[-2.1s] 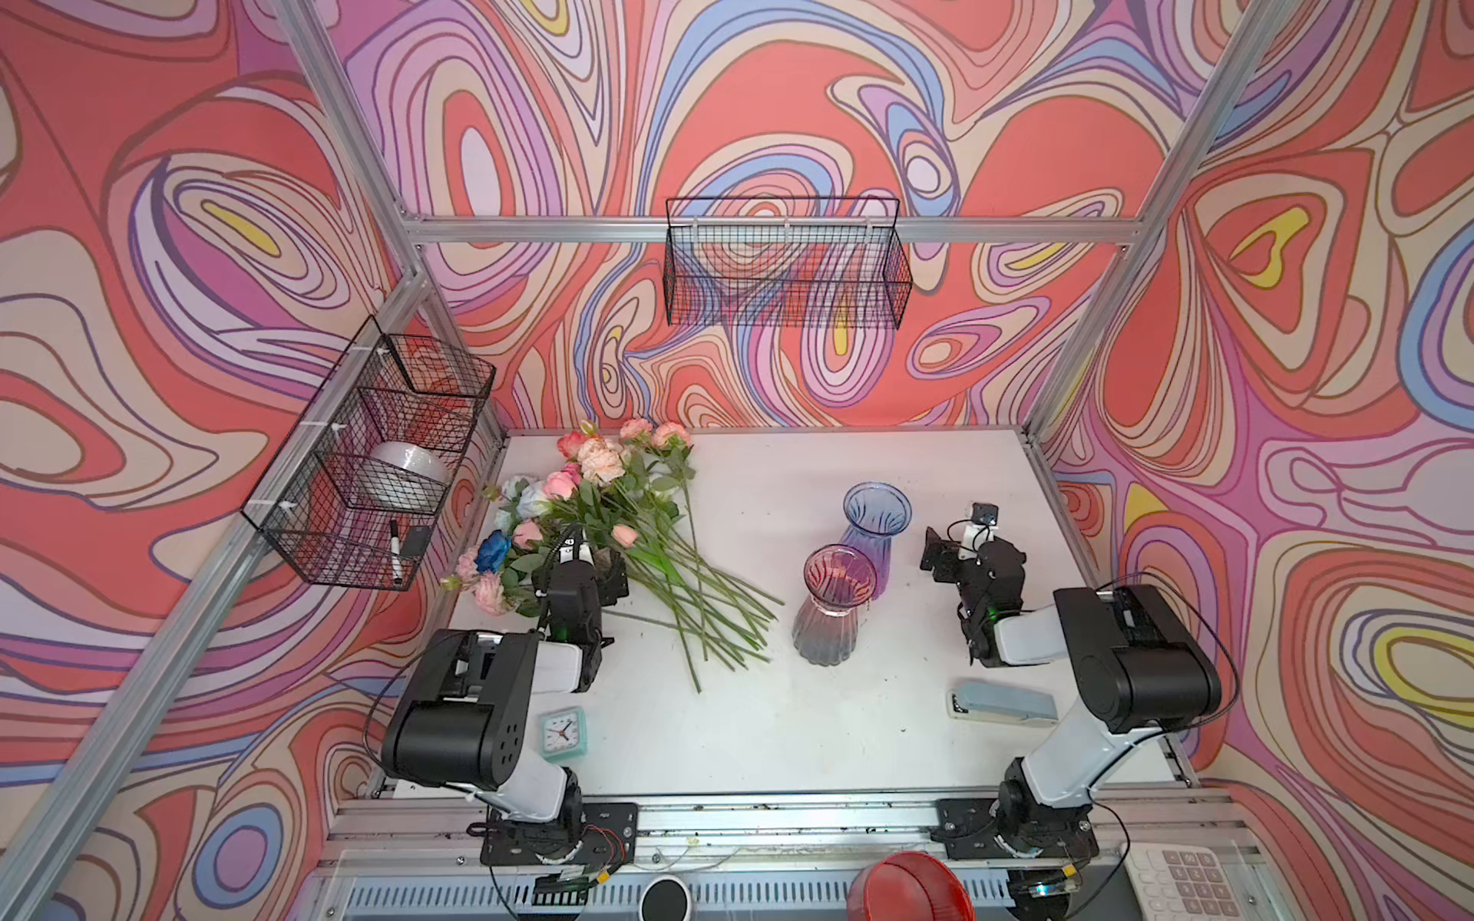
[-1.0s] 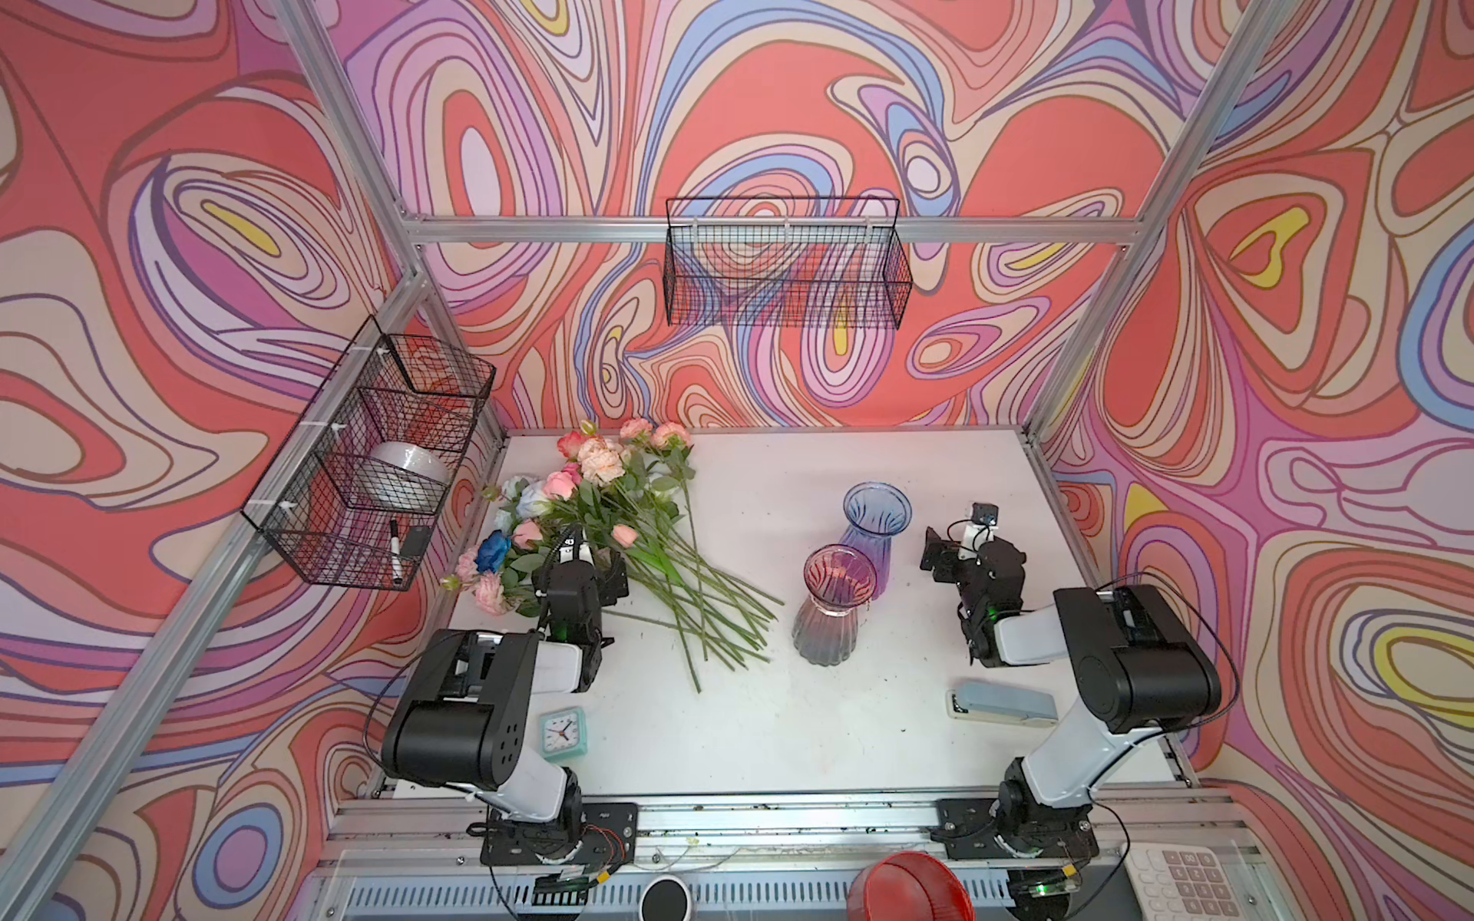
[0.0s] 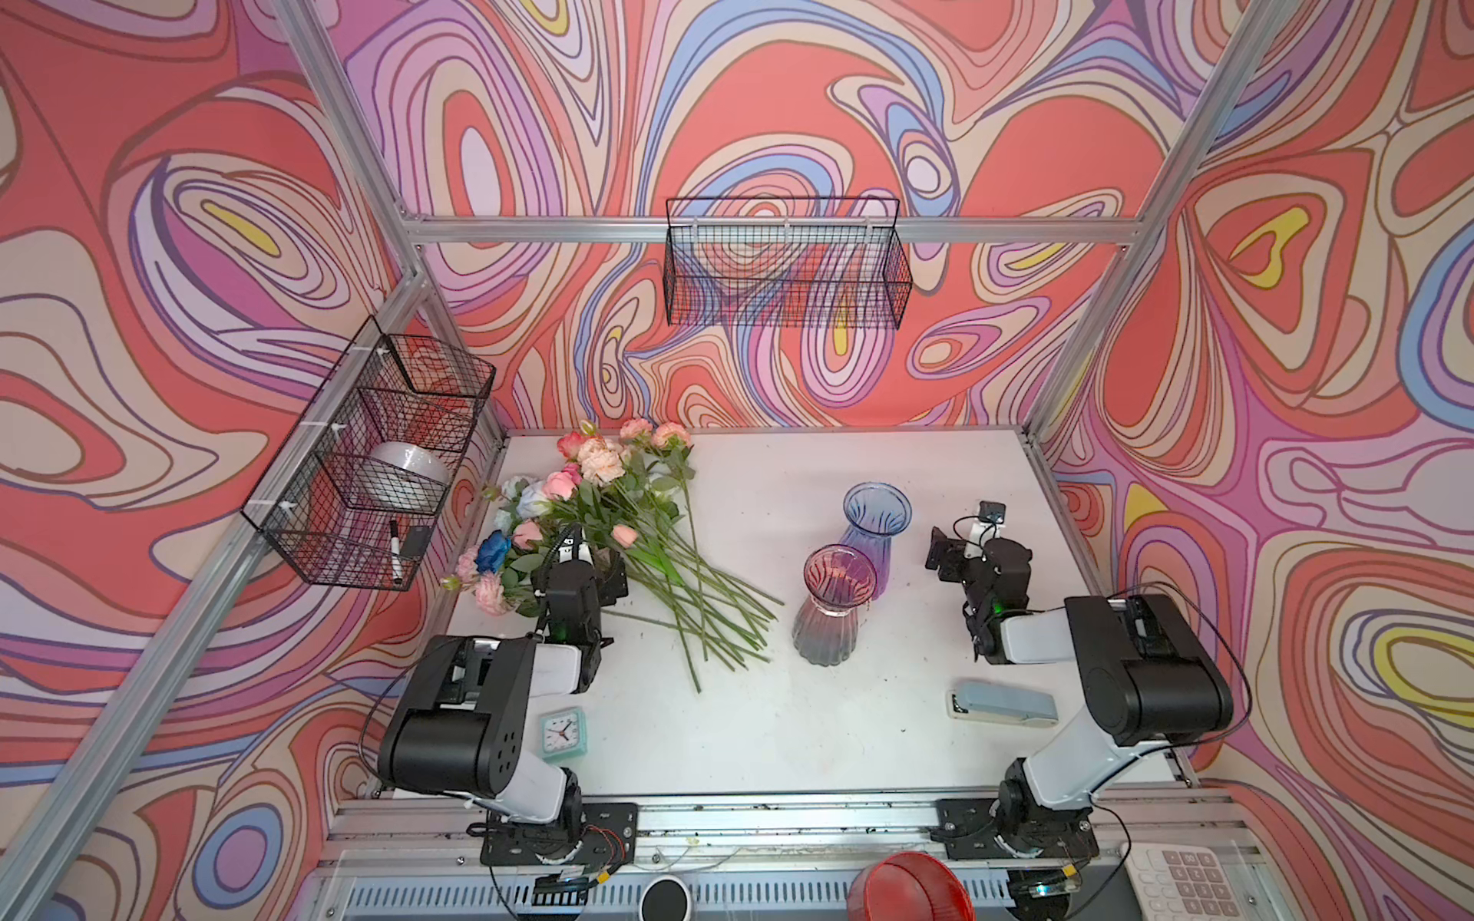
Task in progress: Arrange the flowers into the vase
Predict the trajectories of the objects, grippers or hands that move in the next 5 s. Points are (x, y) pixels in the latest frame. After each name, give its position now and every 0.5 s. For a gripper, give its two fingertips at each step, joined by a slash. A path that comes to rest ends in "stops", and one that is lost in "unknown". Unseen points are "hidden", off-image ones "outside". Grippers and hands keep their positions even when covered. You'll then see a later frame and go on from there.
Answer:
blue-purple glass vase: (871, 536) (871, 536) (871, 536) (870, 536) (864, 530) (877, 499) (909, 483) (924, 484) stops
robot's left gripper: (553, 560)/(609, 553) (517, 513)/(574, 487) (562, 511)/(600, 476) (612, 507)/(640, 484) (647, 518)/(677, 504) (651, 527)/(682, 513) (645, 535)/(679, 523) (641, 549)/(678, 533) (631, 558)/(670, 539) stops
robot's right gripper: (934, 530)/(985, 536) (989, 492)/(1037, 523) (962, 464)/(1003, 488) (888, 488)/(914, 496) (886, 497)/(890, 498) (894, 466)/(897, 467) (956, 450)/(963, 453) (950, 440)/(985, 458) (914, 541)/(947, 551) (889, 649)/(906, 654) (845, 641)/(856, 643)

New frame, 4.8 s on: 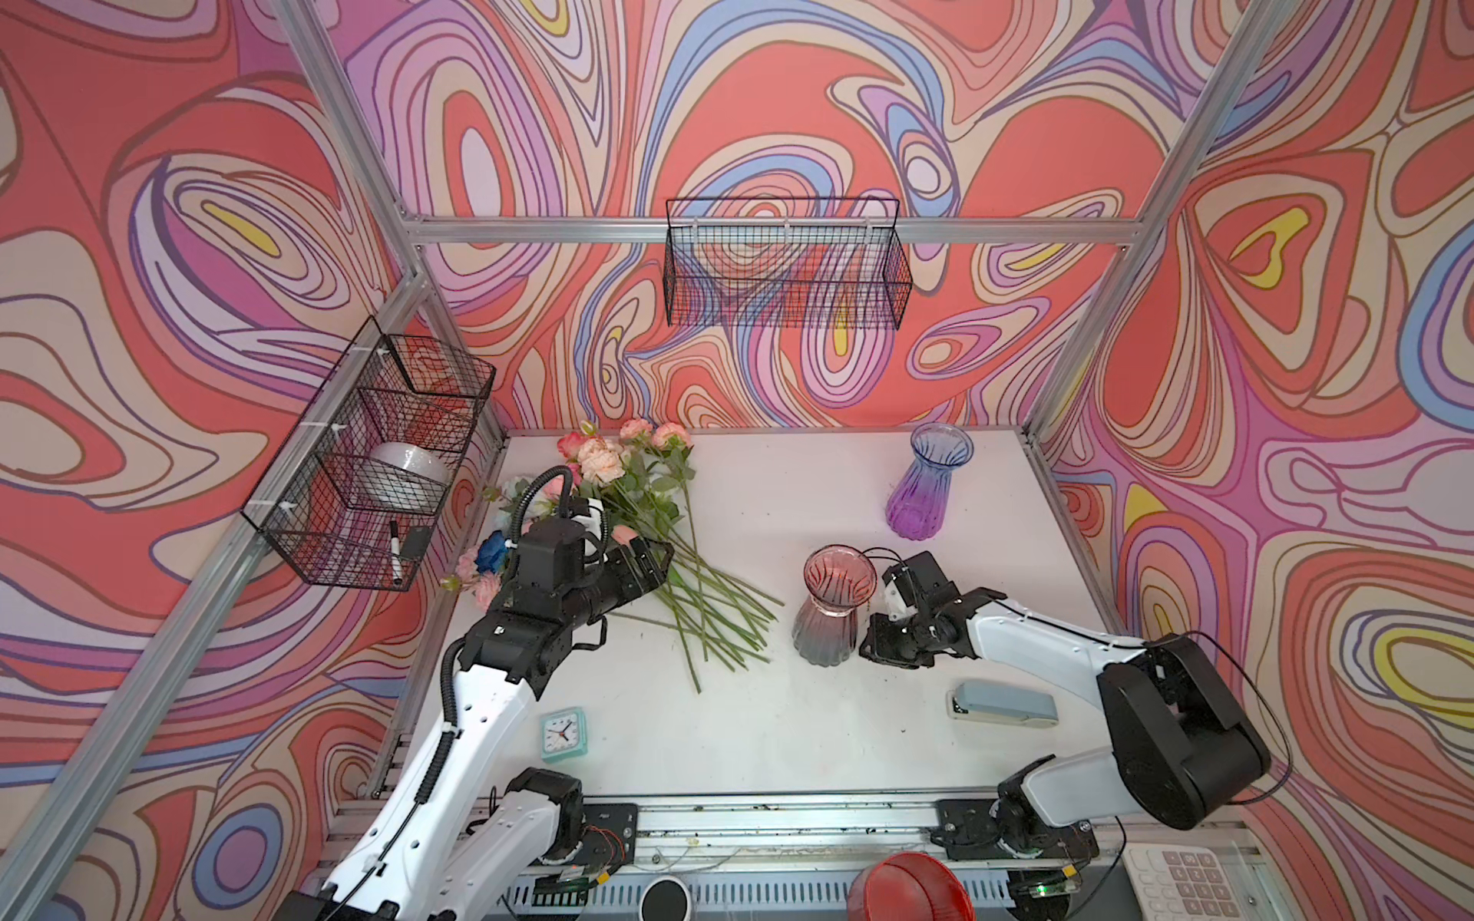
red-grey glass vase: (831, 606) (799, 599) stops
pink flower stem with two blooms: (670, 474) (670, 474) (670, 474) (670, 474) (670, 474) (672, 428) (683, 395) (765, 390) (797, 349) (949, 256) (910, 274)
robot's left gripper: (632, 568)/(671, 548) (628, 572)/(667, 551) (649, 572)/(680, 556) (686, 508)/(705, 502) (682, 528)/(691, 527) (687, 504)/(689, 503) (697, 461)/(699, 460) (755, 512)/(756, 513) (760, 518)/(767, 525) (673, 512)/(711, 527) (632, 542)/(684, 548)
robot's right gripper: (861, 652)/(873, 654) (825, 626)/(836, 627) (855, 608)/(871, 611) (873, 596)/(889, 599) (884, 596)/(902, 600) (890, 598)/(908, 601) (853, 525)/(882, 523) (750, 492)/(762, 481) (746, 484)/(746, 484) (847, 411)/(847, 411) (841, 404)/(841, 404)

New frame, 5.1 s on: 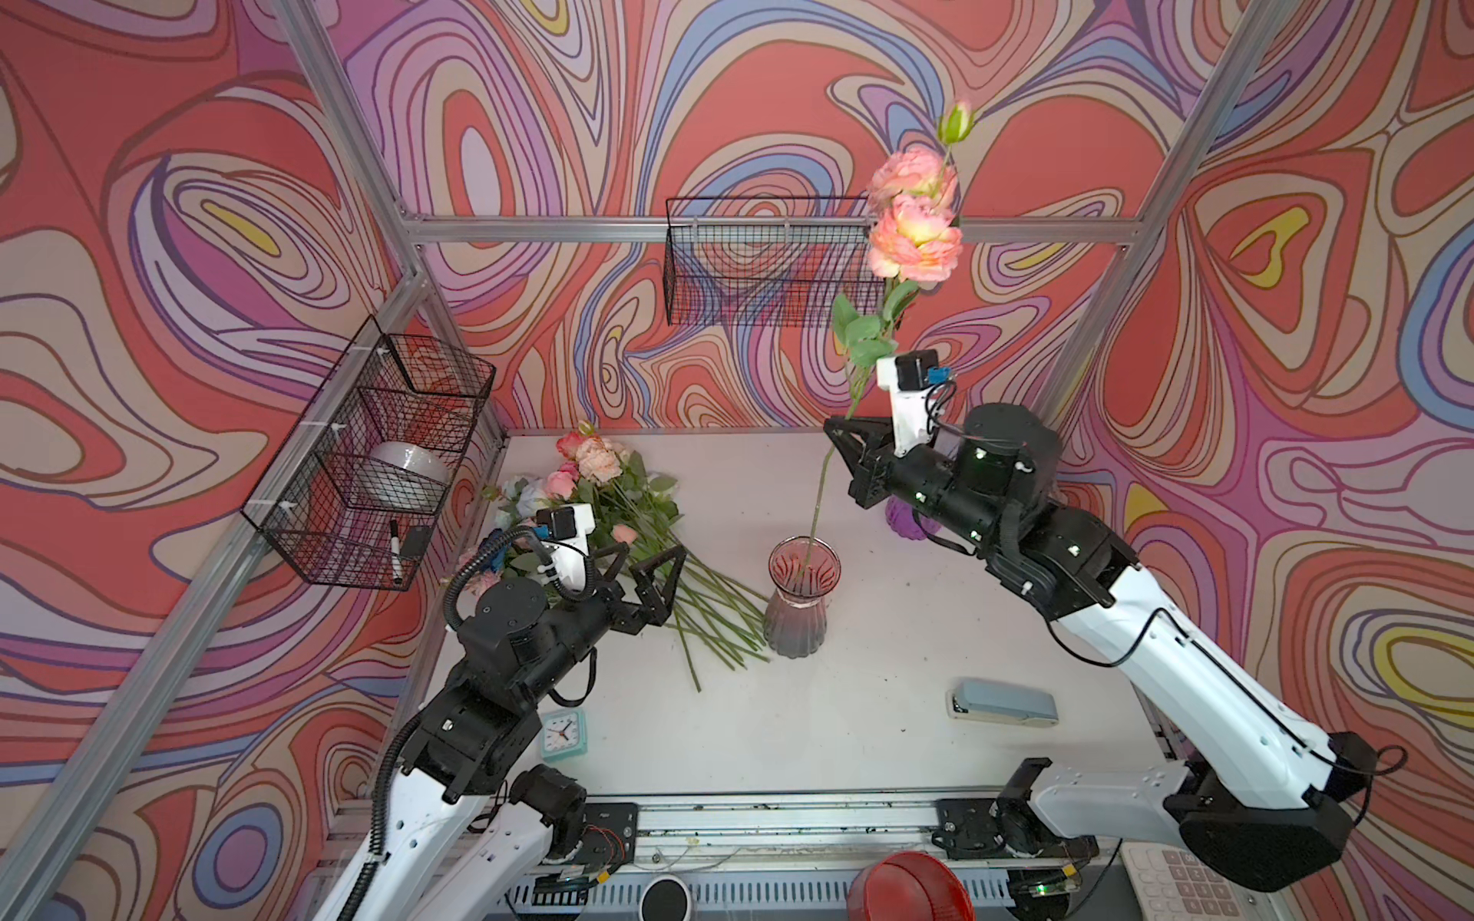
pink flower stem with two blooms: (891, 283) (824, 376) (821, 391) stops
cream flower stem with two blooms: (626, 495) (626, 495) (626, 495) (626, 495) (626, 495) (626, 495) (626, 495) (623, 475) (616, 383) (652, 334) (703, 352)
robot's left gripper: (630, 545)/(682, 550) (633, 557)/(685, 556) (643, 564)/(684, 557) (655, 568)/(673, 557) (640, 516)/(652, 507) (639, 524)/(651, 516) (645, 520)/(649, 518) (647, 508)/(648, 507) (631, 426)/(632, 425) (674, 438)/(675, 438) (705, 465)/(705, 466)
robot's right gripper: (828, 423)/(828, 423) (788, 490)/(811, 482) (817, 503)/(846, 492) (837, 520)/(857, 512) (848, 526)/(866, 519) (856, 526)/(875, 520) (857, 526)/(875, 519) (855, 529)/(873, 523) (844, 526)/(873, 512) (744, 546)/(762, 524) (705, 541)/(711, 527)

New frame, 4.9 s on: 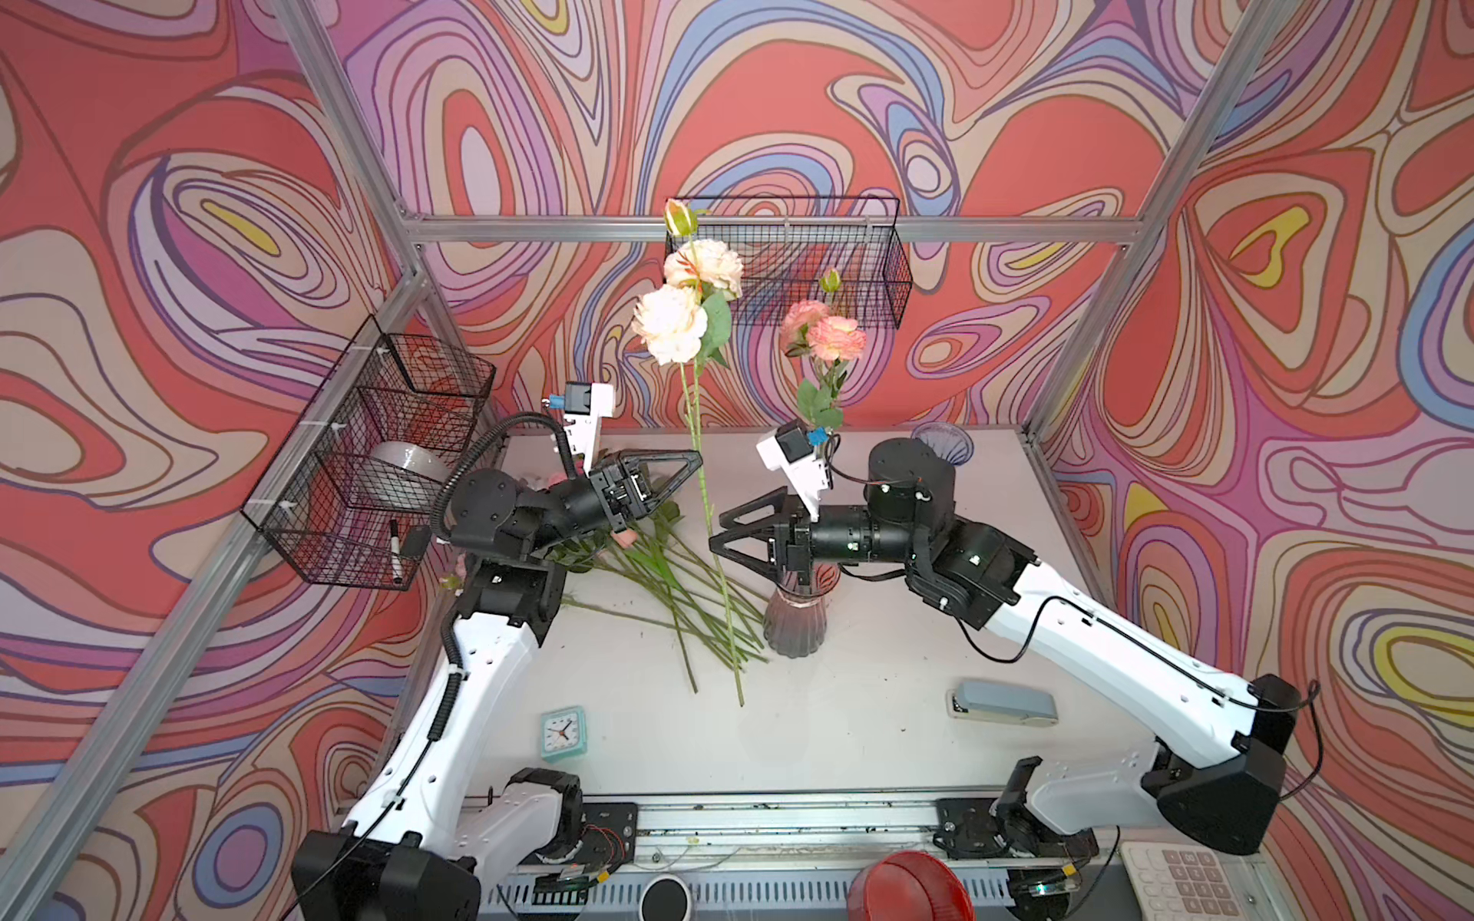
cream flower stem with two blooms: (693, 352) (730, 352) (859, 298) (863, 315) (781, 399) (772, 429) (784, 422) stops
pale pink rose: (640, 520) (640, 520) (640, 520) (640, 520) (640, 520) (640, 520) (640, 520) (640, 520) (640, 520) (637, 517) (611, 462)
robot's left gripper: (699, 460)/(699, 460) (719, 464)/(717, 474) (668, 466)/(690, 478) (659, 523)/(690, 522) (656, 536)/(689, 531) (645, 549)/(683, 536) (666, 559)/(679, 548) (680, 550)/(688, 541) (679, 556)/(691, 543) (681, 553)/(683, 551) (677, 525)/(678, 523)
robot's right gripper: (711, 544)/(720, 524) (707, 531)/(707, 531) (816, 459)/(816, 459) (805, 444)/(805, 444) (786, 509)/(788, 508) (783, 528)/(802, 519) (809, 526)/(825, 519) (820, 531)/(834, 525) stops

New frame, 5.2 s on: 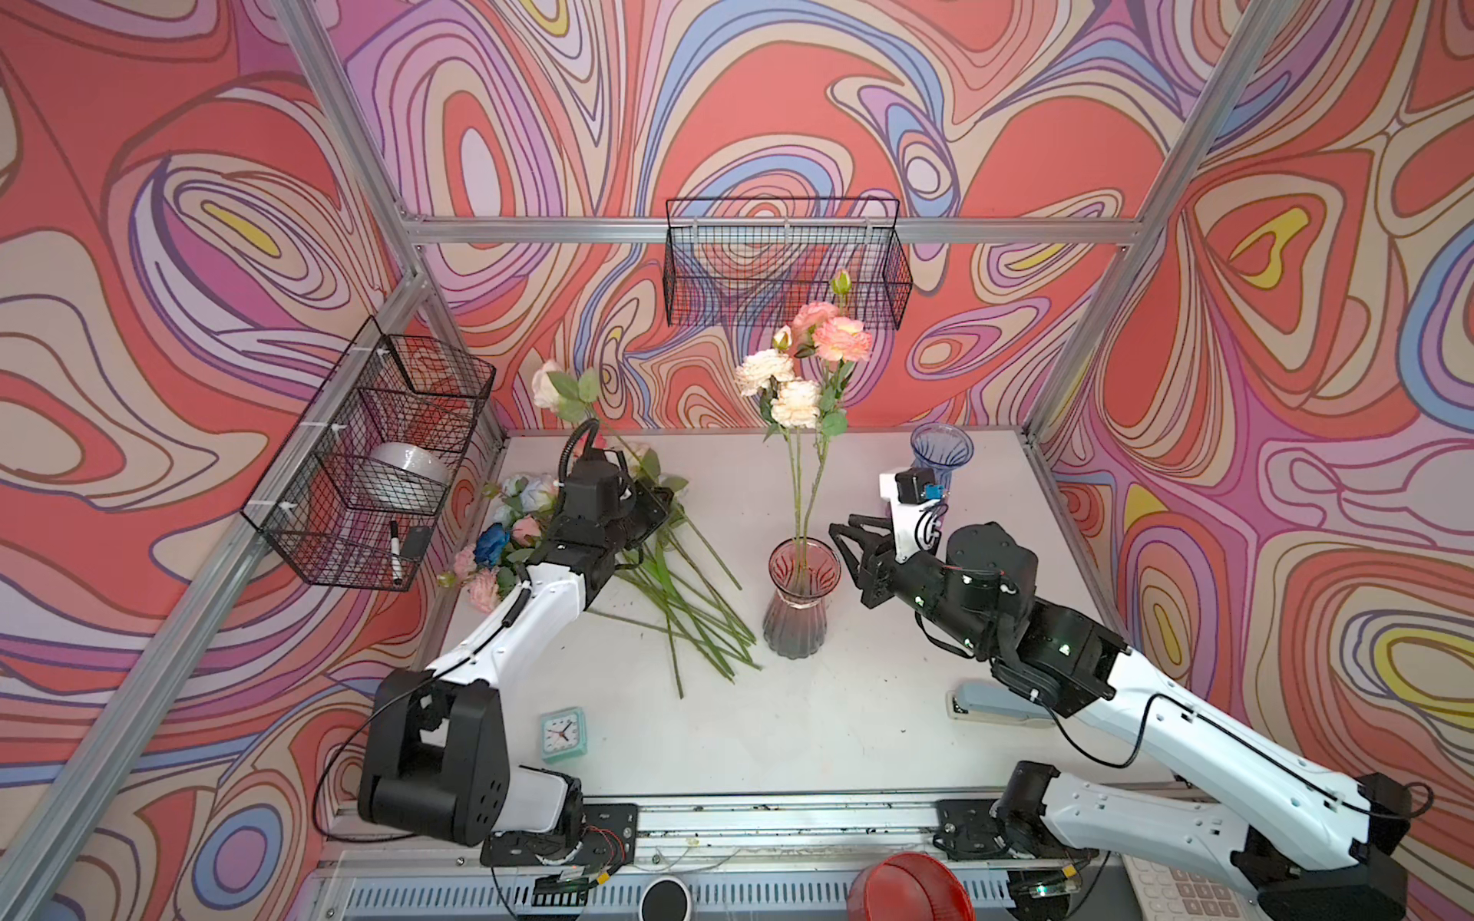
pale pink rose: (599, 435) (555, 309) (651, 312) (680, 293) (860, 257) (833, 308) (803, 396) (799, 426) stops
robot's left gripper: (669, 494)/(670, 493) (660, 457)/(662, 457) (702, 512)/(702, 512) (715, 506)/(716, 519) (669, 502)/(692, 530) (664, 533)/(695, 544) (664, 544)/(698, 547) (648, 562)/(688, 550) (672, 562)/(692, 551) (674, 543)/(691, 534) (675, 543)/(689, 537)
robot's right gripper: (831, 527)/(846, 521) (786, 534)/(811, 513) (713, 562)/(722, 541) (703, 562)/(703, 562) (803, 504)/(803, 504) (780, 508)/(780, 508) (777, 548)/(801, 534) (797, 548)/(825, 533) (817, 551)/(834, 541) (833, 549)/(850, 540) (834, 550)/(850, 541)

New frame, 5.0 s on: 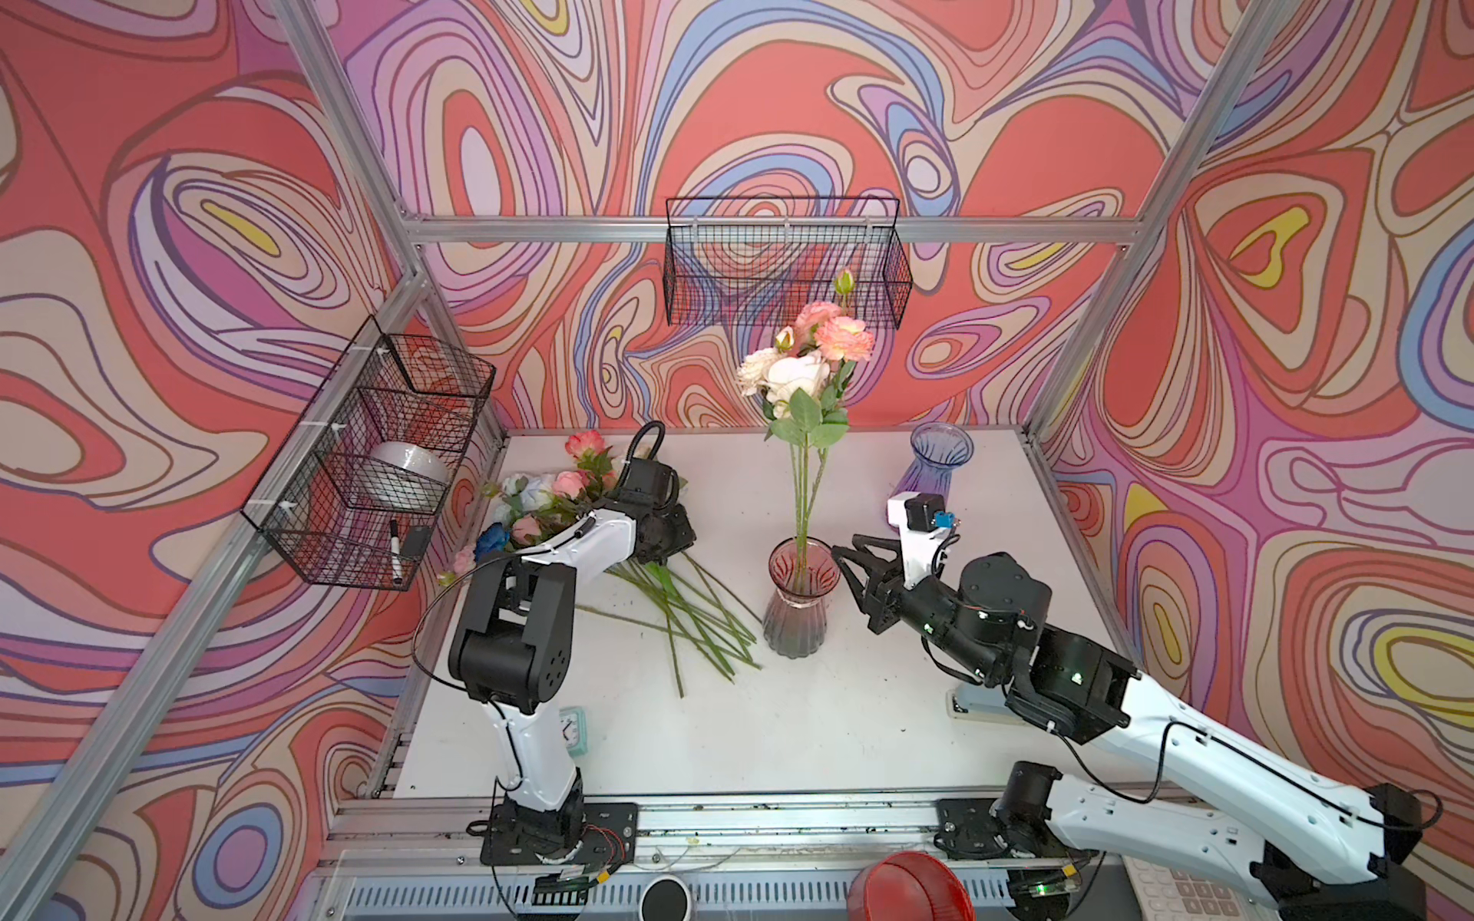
large white rose: (656, 504) (666, 502) (661, 437) (597, 336) (669, 328) (699, 316) (914, 278) (937, 315) (899, 373) (861, 431) (861, 431)
robot's left gripper: (675, 543)/(689, 536) (682, 543)/(684, 541) (673, 501)/(674, 500) (641, 450)/(643, 449) (686, 495)/(687, 495) (707, 498)/(710, 502) (655, 483)/(686, 508) (639, 521)/(679, 529) (635, 528)/(677, 532) (634, 543)/(679, 537) (632, 576)/(669, 557)
robot's right gripper: (834, 550)/(850, 541) (836, 550)/(852, 542) (835, 550)/(852, 542) (796, 561)/(821, 539) (704, 566)/(719, 543) (698, 555)/(698, 555) (788, 518)/(788, 518) (823, 461)/(823, 461) (815, 508)/(815, 508) (802, 540)/(833, 531) (830, 538)/(852, 532)

